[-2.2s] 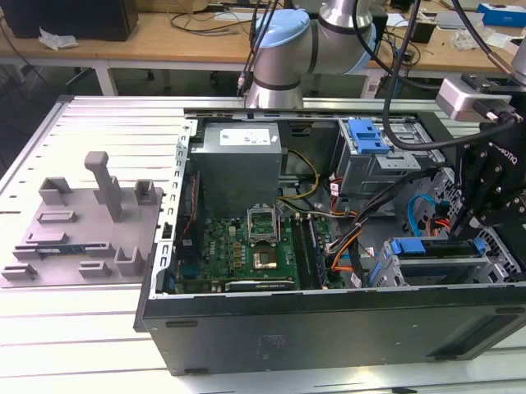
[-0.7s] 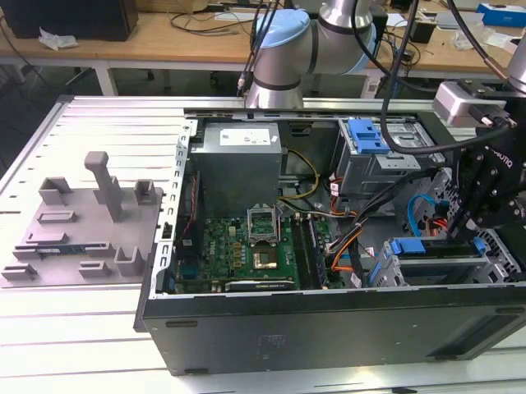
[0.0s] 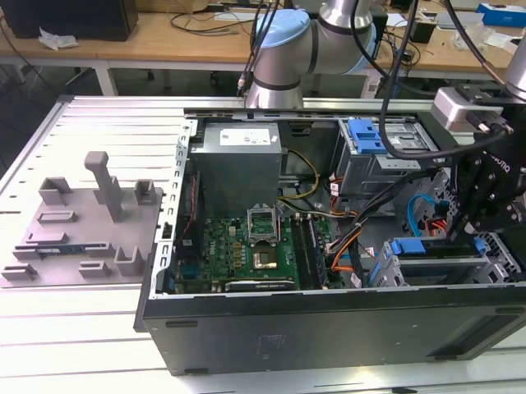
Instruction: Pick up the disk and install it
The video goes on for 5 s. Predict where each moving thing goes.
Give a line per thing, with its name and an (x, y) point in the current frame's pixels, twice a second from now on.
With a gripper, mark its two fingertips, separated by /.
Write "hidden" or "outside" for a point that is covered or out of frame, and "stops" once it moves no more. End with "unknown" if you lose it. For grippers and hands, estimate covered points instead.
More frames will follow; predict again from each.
gripper: (458, 235)/(461, 239) (459, 238)/(461, 242) (457, 236)/(462, 245) (461, 223)/(469, 235) (466, 214)/(475, 227) (466, 214)/(475, 227) (466, 214)/(474, 227) (465, 213)/(474, 226) (461, 204)/(470, 215) (463, 195)/(472, 205) (450, 195)/(459, 205)

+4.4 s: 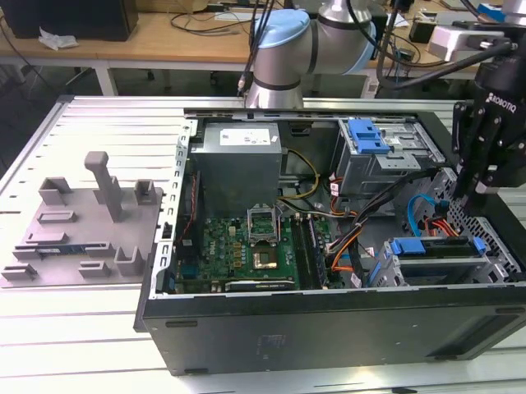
gripper: (463, 196)/(473, 206) (453, 194)/(462, 205) (449, 196)/(458, 207) (446, 199)/(454, 210) (443, 199)/(451, 210) (442, 201)/(450, 211) (442, 201)/(451, 212) (442, 203)/(451, 213) (445, 207)/(448, 210) stops

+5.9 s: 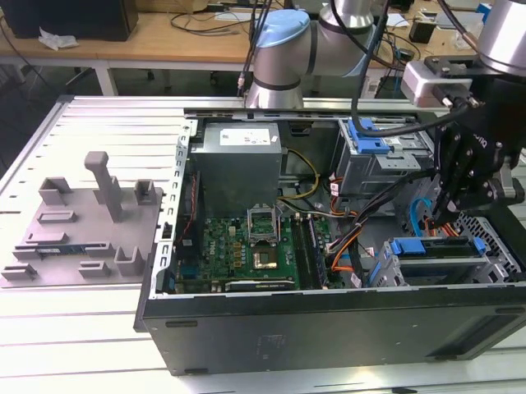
gripper: (443, 214)/(445, 218) (446, 221)/(448, 225) (447, 224)/(449, 228) (446, 226)/(448, 230) stops

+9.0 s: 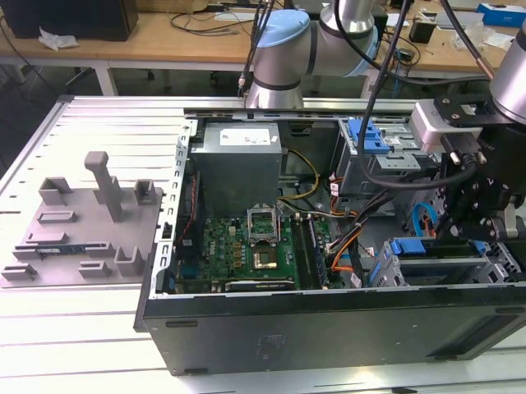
gripper: (446, 232)/(448, 237) (446, 234)/(448, 239) (447, 236)/(449, 241) (447, 237)/(449, 242) (446, 238)/(448, 242) (446, 238)/(448, 242) (446, 231)/(450, 241) (448, 224)/(452, 234) (453, 211)/(457, 220) (460, 192)/(465, 202) (461, 190)/(466, 200)

